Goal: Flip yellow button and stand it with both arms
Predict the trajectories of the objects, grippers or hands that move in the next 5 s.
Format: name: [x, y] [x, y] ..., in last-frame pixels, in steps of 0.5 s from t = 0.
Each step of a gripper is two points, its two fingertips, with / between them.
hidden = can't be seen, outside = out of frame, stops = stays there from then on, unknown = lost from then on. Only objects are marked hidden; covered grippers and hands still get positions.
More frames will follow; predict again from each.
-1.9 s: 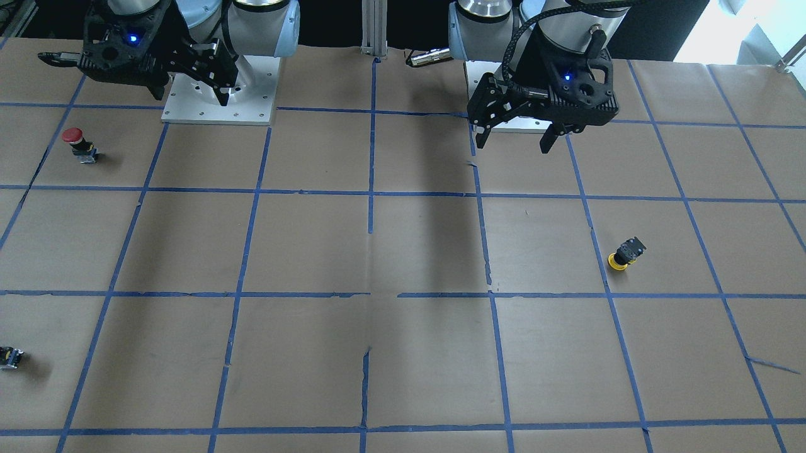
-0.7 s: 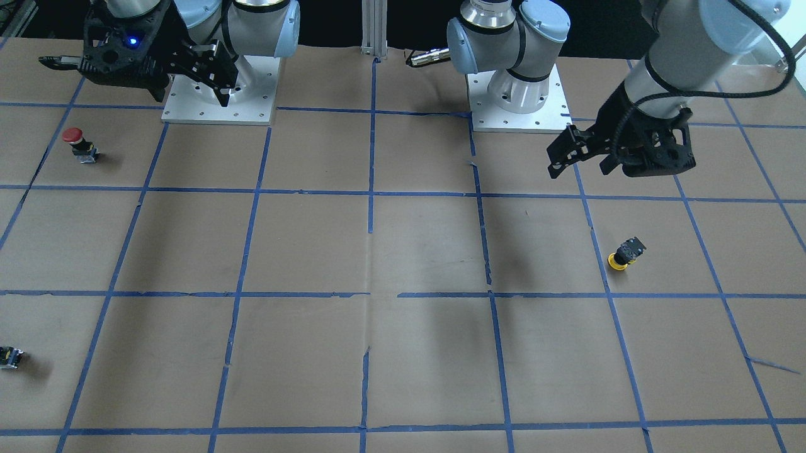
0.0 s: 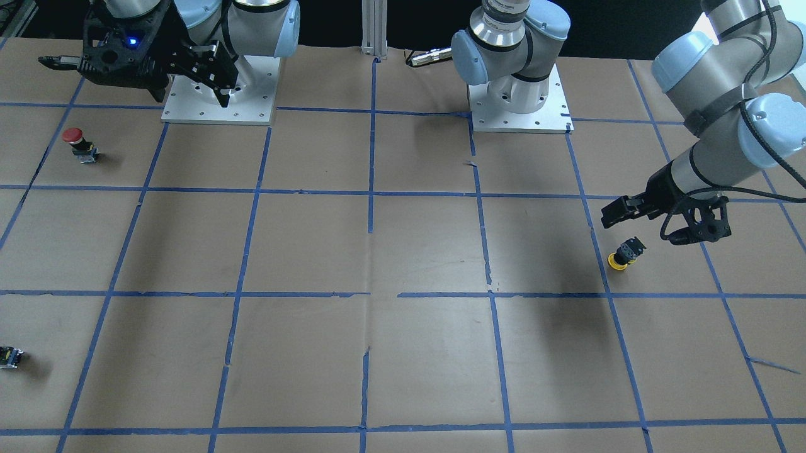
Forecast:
yellow push button: [626, 254] [626, 254] [626, 254] [627, 258] [580, 262] [510, 257] [436, 232] [379, 202] [346, 166] [313, 130] [310, 128]
robot's left gripper: [645, 216]/[604, 223] [655, 236]/[617, 243] [646, 241]/[616, 246] [637, 243]/[623, 246] [601, 247]/[589, 248] [516, 250]/[508, 246] [442, 228]/[440, 219] [380, 187]/[383, 172] [330, 133]/[336, 113] [323, 128]/[329, 108] [323, 129]/[329, 110]
robot's right gripper: [223, 102]/[164, 97] [223, 99]/[163, 94] [225, 101]/[167, 96] [227, 106]/[170, 102] [228, 107]/[171, 103] [247, 117]/[197, 107] [279, 149]/[244, 133] [267, 147]/[253, 130] [286, 162]/[273, 143] [293, 154]/[282, 135] [292, 138]/[281, 123]

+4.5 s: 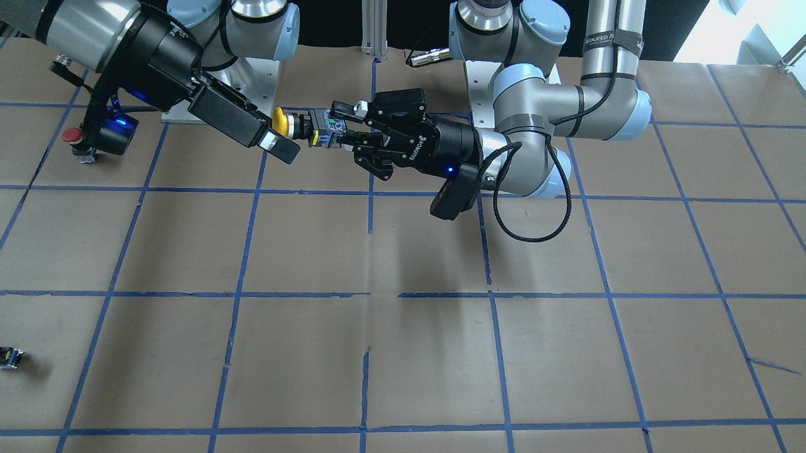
yellow push button: [310, 127] [310, 128] [310, 128] [300, 133] [288, 140] [272, 147] [194, 165] [115, 183] [62, 196] [43, 212] [34, 231]
robot's left gripper: [323, 128]/[329, 108] [323, 129]/[329, 110] [323, 130]/[329, 111] [323, 129]/[329, 111] [325, 142]/[341, 96] [324, 159]/[322, 107] [360, 196]/[322, 154] [465, 211]/[411, 197] [529, 191]/[470, 187] [551, 180]/[491, 178] [561, 180]/[502, 179]
robot's right gripper: [293, 152]/[282, 134] [293, 138]/[282, 122] [297, 136]/[287, 123] [299, 134]/[293, 127] [297, 133]/[291, 126] [257, 151]/[251, 145] [193, 166]/[174, 163] [121, 182]/[96, 183] [66, 199]/[41, 205] [49, 208]/[25, 216] [42, 230]/[19, 238]

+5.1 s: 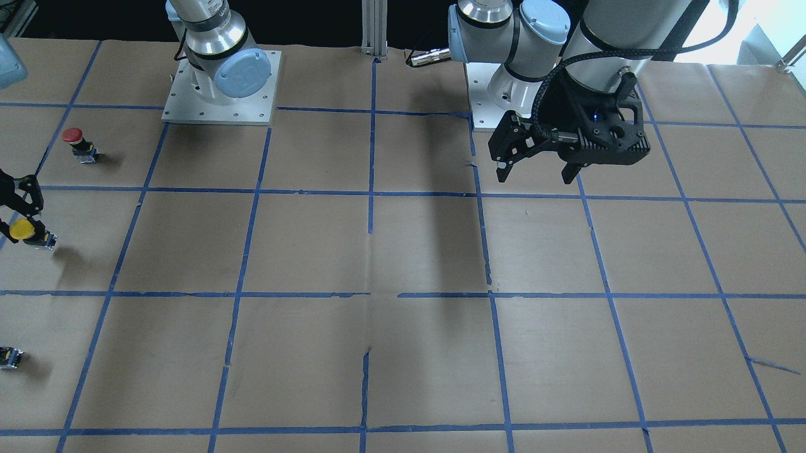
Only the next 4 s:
yellow push button: [33, 234] [40, 235] [47, 237] stops
robot's right gripper: [43, 232]/[20, 240] [52, 233]/[30, 242] [56, 233]/[34, 242] [60, 222]/[11, 241] [50, 191]/outside [82, 139]/[28, 140] [202, 107]/[147, 97] [238, 119]/[183, 108] [225, 124]/[169, 112]

